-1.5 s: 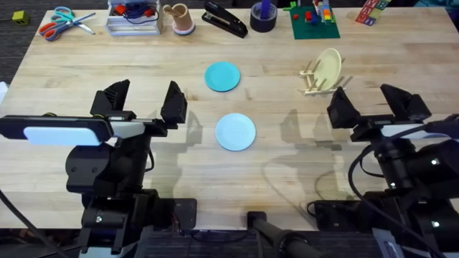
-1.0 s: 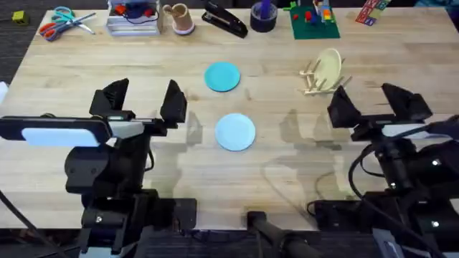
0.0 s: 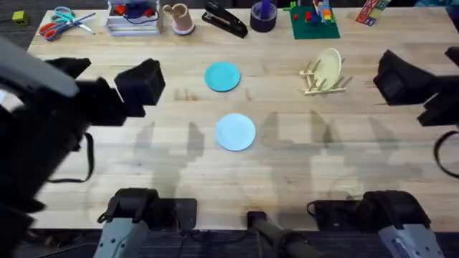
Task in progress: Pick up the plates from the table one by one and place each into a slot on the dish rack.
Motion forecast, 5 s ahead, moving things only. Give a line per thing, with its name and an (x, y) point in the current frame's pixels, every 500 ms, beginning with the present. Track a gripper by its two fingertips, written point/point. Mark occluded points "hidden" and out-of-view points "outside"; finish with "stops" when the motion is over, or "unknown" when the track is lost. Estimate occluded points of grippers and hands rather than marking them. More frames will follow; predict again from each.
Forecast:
robot's left gripper: (88, 58)/(144, 58) (108, 73)/(157, 73) (118, 81)/(164, 80) (136, 81)/(155, 80) (177, 65)/(178, 65) (214, 95)/(214, 95) (220, 119)/(220, 119) (223, 125)/(223, 125) (224, 130)/(224, 130) (228, 134)/(228, 134) (228, 134)/(228, 134)
robot's right gripper: (391, 53)/(450, 51) (379, 69)/(432, 69) (360, 84)/(406, 85) (356, 84)/(400, 85) (356, 84)/(400, 85) (356, 84)/(400, 85) (356, 84)/(401, 85) (356, 84)/(401, 85) (356, 84)/(401, 85) (356, 85)/(400, 86) (344, 88)/(382, 91)

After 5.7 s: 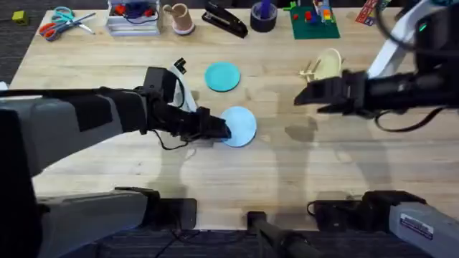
light blue plate: (237, 127) (237, 127) (237, 127) (237, 127) (236, 126) (237, 125) (246, 112) (287, 82) (340, 57) (371, 42) (378, 35)
robot's left gripper: (228, 134)/(228, 134) (228, 134)/(228, 134) (228, 134)/(228, 134) (228, 134)/(228, 134) (228, 134)/(228, 134) (225, 134)/(225, 134) (208, 100)/(208, 100) (186, 57)/(186, 57) (163, 46)/(202, 52) stops
robot's right gripper: (298, 101)/(319, 109) (280, 111)/(299, 116) (248, 116)/(267, 119) (235, 120)/(253, 123) (245, 123)/(245, 123) (245, 123)/(245, 123) (255, 112)/(255, 112) (296, 80)/(296, 80) (355, 53)/(355, 53) (408, 31)/(408, 31) (416, 19)/(416, 19)

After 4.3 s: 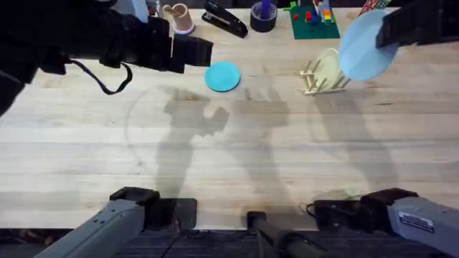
light blue plate: (369, 45) (375, 38) (382, 30) (375, 32) (364, 37) (352, 42) (338, 50) (330, 51) (325, 59) (323, 65) (320, 70)
robot's right gripper: (385, 42)/(385, 42) (424, 18)/(424, 18) (401, 23)/(401, 23) (396, 22)/(396, 22) (386, 24)/(386, 24) (365, 36)/(365, 36) (347, 44)/(347, 44) (339, 45)/(339, 45) (332, 53)/(332, 53) (332, 56)/(332, 56) (328, 62)/(328, 62)

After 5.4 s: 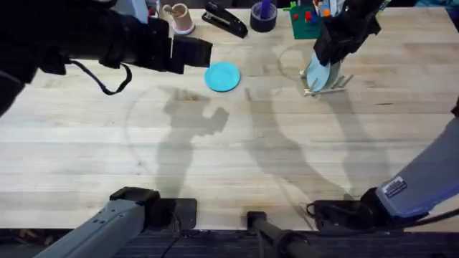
robot's left gripper: (161, 46)/(201, 53) (161, 46)/(201, 53) (161, 46)/(201, 53) (161, 46)/(201, 53) (161, 46)/(201, 53) (161, 46)/(201, 53) (187, 52)/(187, 52) (200, 48)/(200, 48) (204, 55)/(204, 55) (208, 67)/(208, 67) (211, 74)/(211, 74)
robot's right gripper: (327, 63)/(330, 62) (325, 57)/(336, 55) (336, 20)/(384, 11) (329, 9)/outside (322, 37)/(370, 35) (313, 58)/(356, 58) stops

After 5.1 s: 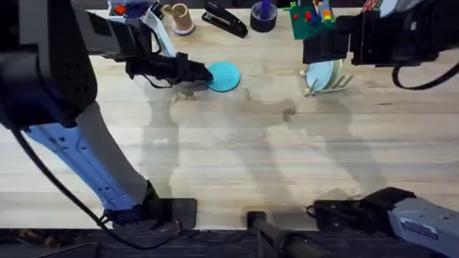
teal plate: (222, 76) (224, 77) (224, 77) (224, 77) (224, 77) (224, 77) (224, 77) (224, 77) (224, 77) (222, 75) (232, 77)
robot's right gripper: (311, 59)/(354, 59) (312, 61)/(355, 62) (312, 61)/(354, 62) (285, 64)/(322, 75) (255, 64)/(287, 78) (234, 70)/(263, 84) (225, 71)/(252, 85) (219, 71)/(241, 84) (226, 79)/(232, 83) (226, 78)/(226, 78) (236, 78)/(236, 78)

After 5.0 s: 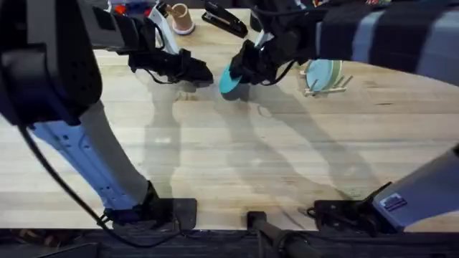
teal plate: (232, 77) (261, 55) (293, 44) (329, 41) (359, 36) (379, 31) (382, 30) (379, 30) (376, 30) (370, 37) (363, 44)
robot's left gripper: (211, 76)/(211, 76) (200, 56)/(200, 56) (206, 39)/(206, 39) (211, 45)/(211, 45) (190, 34)/(226, 56) stops
robot's right gripper: (236, 78)/(236, 78) (258, 54)/(258, 54) (314, 57)/(315, 57) (355, 43)/(355, 43) (366, 42)/(366, 42) (393, 33)/(393, 33) (387, 36)/(387, 36) (387, 37)/(387, 37) (399, 30)/(399, 30) (399, 35)/(400, 35) (373, 47)/(373, 47)

